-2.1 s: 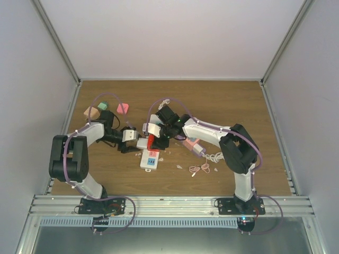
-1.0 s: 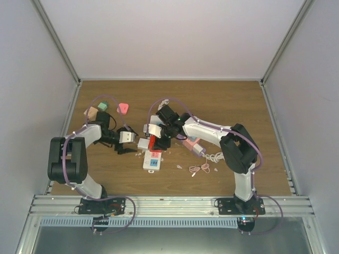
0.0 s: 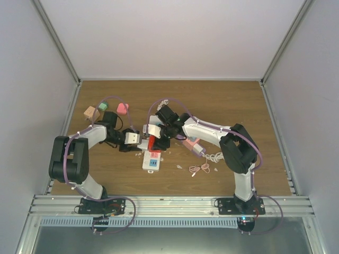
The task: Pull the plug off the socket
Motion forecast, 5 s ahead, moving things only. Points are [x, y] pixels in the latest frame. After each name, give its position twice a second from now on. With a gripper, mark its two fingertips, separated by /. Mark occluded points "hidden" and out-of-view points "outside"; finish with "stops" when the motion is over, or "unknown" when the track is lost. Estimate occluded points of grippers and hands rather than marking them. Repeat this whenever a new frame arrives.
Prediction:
white square plug: [143, 144] [137, 145] [122, 135] [118, 123] [115, 123] [117, 119] [120, 121] hidden hidden hidden hidden
robot's left gripper: [142, 140]/[141, 149] [134, 140]/[134, 150] [119, 130]/[120, 140] [113, 119]/[117, 127] [110, 121]/[115, 126] [113, 118]/[119, 123] [116, 118]/[125, 128] [136, 128]/[144, 139] [141, 132]/[149, 142] stops

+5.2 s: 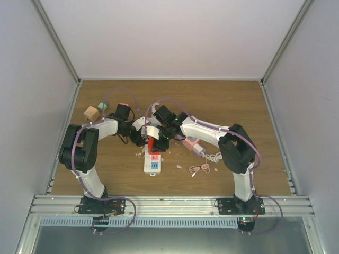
red cube adapter: [155, 146] [155, 145] [155, 145] [157, 137] [162, 116] [165, 104] [164, 105] [164, 105] [154, 108] [124, 115] [94, 126]
robot's left gripper: [143, 133]/[150, 142] [143, 133]/[151, 142] [143, 133]/[151, 142] [139, 127]/[148, 138] [132, 97]/[143, 112] [155, 98]/[164, 118] [161, 98]/[170, 116] [161, 99]/[168, 111] [152, 103]/[160, 115] [117, 111]/[126, 119] [87, 125]/[98, 130]
robot's right gripper: [152, 151]/[153, 140] [152, 151]/[153, 140] [152, 150]/[153, 140] [154, 144]/[155, 134] [160, 116]/[163, 107] [161, 103]/[165, 97] [163, 104]/[167, 101] [162, 103]/[165, 100] [164, 103]/[169, 98] [169, 108]/[175, 96] [171, 115]/[177, 101]

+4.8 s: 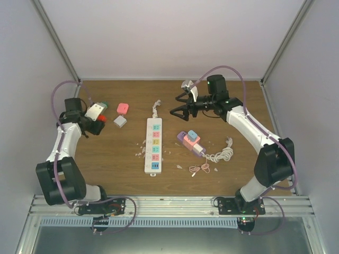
white power strip: [154, 146] [154, 146] [154, 146] [154, 146] [154, 146] [154, 142] [161, 131] [186, 123] [208, 117] stops
red cube adapter: [99, 120] [92, 130] [91, 134] stops
robot's left gripper: [92, 120]/[103, 125] [86, 134]/[96, 138] [85, 136]/[96, 140] [84, 135]/[99, 140] [82, 129]/[98, 135] [81, 126]/[98, 131] [81, 121]/[98, 127] [87, 116]/[103, 124] [94, 114]/[109, 124] [120, 116]/[130, 130] [140, 118]/[146, 133]
robot's right gripper: [171, 112]/[176, 99] [173, 119]/[179, 104] [173, 116]/[178, 103] [161, 105]/[166, 97] [150, 110]/[154, 103] [158, 108]/[161, 102] [182, 105]/[186, 100] [214, 106]/[219, 102] [239, 109]/[245, 107] [228, 106]/[239, 97] [196, 137]/[203, 122]

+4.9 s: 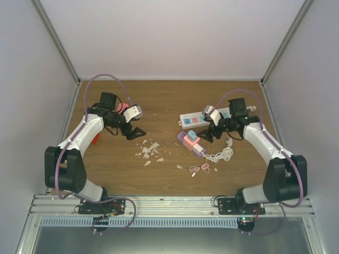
purple power strip: [191, 144] [191, 144] [187, 143] [176, 146] [167, 153] [166, 153] stops
pink cube adapter: [191, 141] [191, 141] [187, 141] [176, 144] [167, 151] stops
small blue plug: [192, 135] [192, 135] [187, 135] [176, 139] [167, 146] stops
robot's left gripper: [139, 119]/[145, 134] [144, 118]/[150, 133] [147, 119]/[152, 134] [151, 129]/[153, 146] [159, 141]/[158, 156] [165, 141]/[165, 155] [167, 143]/[167, 154] [168, 146]/[168, 151] [168, 146]/[168, 151] [168, 146]/[167, 151] [168, 143]/[168, 148]
robot's right gripper: [197, 135]/[205, 120] [188, 147]/[194, 133] [186, 144]/[191, 134] [175, 150]/[176, 139] [168, 159]/[167, 144] [168, 160]/[168, 146] stops

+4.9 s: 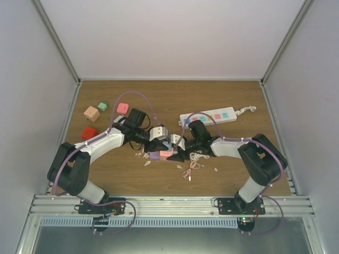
small blue plug: [167, 146] [166, 146] [151, 137] [119, 111] hidden hidden hidden hidden hidden [115, 97] [115, 97]
robot's left gripper: [168, 144]/[168, 149] [167, 144]/[167, 149] [151, 134]/[151, 140] [114, 106]/[117, 109] [106, 89]/[109, 93] [112, 91]/[114, 95] [116, 92]/[119, 100] [114, 88]/[122, 101] [125, 95]/[133, 111] [154, 130]/[154, 148] [168, 142]/[166, 161]
robot's right gripper: [167, 158]/[167, 147] [167, 158]/[167, 146] [168, 158]/[167, 146] [168, 158]/[167, 146] [168, 158]/[168, 146] [168, 157]/[168, 146] [168, 157]/[168, 145] [169, 157]/[169, 144] [170, 155]/[170, 137] [178, 158]/[177, 143] [178, 158]/[178, 148]

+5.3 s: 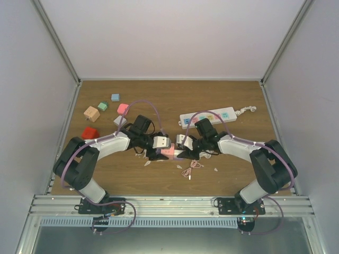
white charger with pink cable: [179, 153] [180, 152] [183, 149] [190, 148] [187, 133] [179, 130] [179, 130] [179, 130] [174, 128] [155, 125] [129, 135]
robot's left gripper: [169, 144]/[168, 159] [169, 144]/[168, 156] [171, 141]/[170, 153] [169, 140]/[168, 152] [166, 126]/[166, 147] [170, 112]/[169, 134] [181, 121]/[176, 137] [181, 126]/[177, 138] [180, 128]/[177, 136] [150, 114]/[151, 123] [126, 133]/[127, 141]
robot's right gripper: [178, 156]/[178, 150] [179, 155]/[179, 150] [183, 152]/[183, 147] [190, 153]/[191, 148] [186, 136]/[187, 131] [180, 131]/[180, 127] [179, 132]/[178, 129] [179, 133]/[178, 130] [180, 134]/[178, 127] [191, 130]/[193, 116] [192, 137]/[196, 122]

